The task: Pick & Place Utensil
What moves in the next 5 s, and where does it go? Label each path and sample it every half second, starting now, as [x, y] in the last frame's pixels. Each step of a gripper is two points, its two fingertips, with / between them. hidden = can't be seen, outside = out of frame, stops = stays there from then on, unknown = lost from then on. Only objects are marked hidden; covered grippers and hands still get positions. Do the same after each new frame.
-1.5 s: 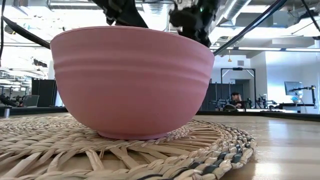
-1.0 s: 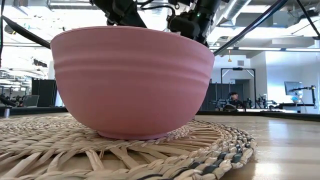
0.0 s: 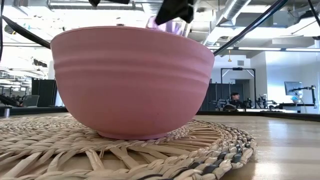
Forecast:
robot's left gripper: outside outside outside outside outside outside [48, 0]/outside [25, 44]/[25, 41] outside/[1, 85] outside outside
robot's right gripper: [156, 25]/[156, 25] [128, 30]/[128, 30] [120, 40]/[121, 42] [117, 16]/[119, 22] outside outside [232, 29]/[229, 31] [228, 44]/[225, 47] [230, 40]/[226, 44] [220, 41]/[216, 44] [220, 41]/[216, 44]

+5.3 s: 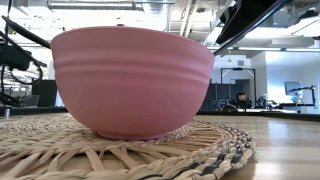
purple straw: hidden hidden hidden hidden hidden [116, 8] [113, 21] [111, 30] [120, 36] [126, 40] [126, 40]
robot's left gripper: outside [34, 80]/[34, 80] outside outside outside outside outside outside outside outside outside
robot's right gripper: [221, 39]/[217, 42] [220, 38]/[216, 41] [218, 36]/[214, 40] [217, 35]/[213, 39] [217, 35]/[213, 39] [217, 35]/[213, 39] [217, 35]/[213, 39] [217, 35]/[213, 39] [215, 33]/[211, 37] [214, 32]/[210, 35] outside/[217, 2]

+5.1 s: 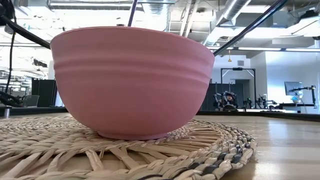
robot's right gripper: outside outside outside/[262, 1] outside/[273, 4] outside/[274, 4] outside/[274, 5] outside [291, 4]/[279, 12] [286, 7]/[275, 13] [280, 14]/[270, 20] [280, 16]/[270, 23]

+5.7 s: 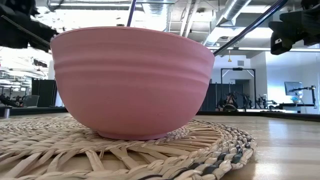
robot's left gripper: [53, 27]/[36, 20] [58, 44]/[42, 38] [56, 59]/[41, 53] [55, 69]/[39, 64] [54, 71]/[38, 67] [54, 71]/[38, 67] [54, 71]/[38, 67] [55, 69]/[39, 64] [55, 63]/[39, 58] [53, 49]/[37, 43] [54, 38]/[37, 31]

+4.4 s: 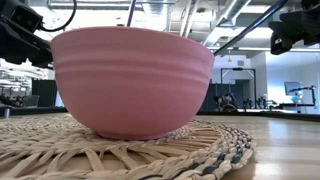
robot's left gripper: [53, 54]/[36, 49] [54, 38]/[37, 31] [54, 37]/[38, 30] [67, 43]/[54, 37] [66, 43]/[54, 37] [66, 43]/[54, 37] [66, 43]/[54, 37] [66, 48]/[54, 43] [67, 47]/[54, 41] [65, 38]/[51, 32] [65, 36]/[52, 30]

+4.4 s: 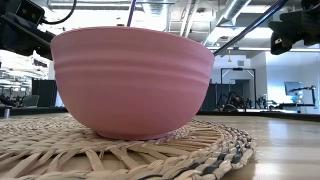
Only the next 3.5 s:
robot's left gripper: [64, 41]/[51, 35] [65, 36]/[52, 30] [65, 36]/[52, 29] stops

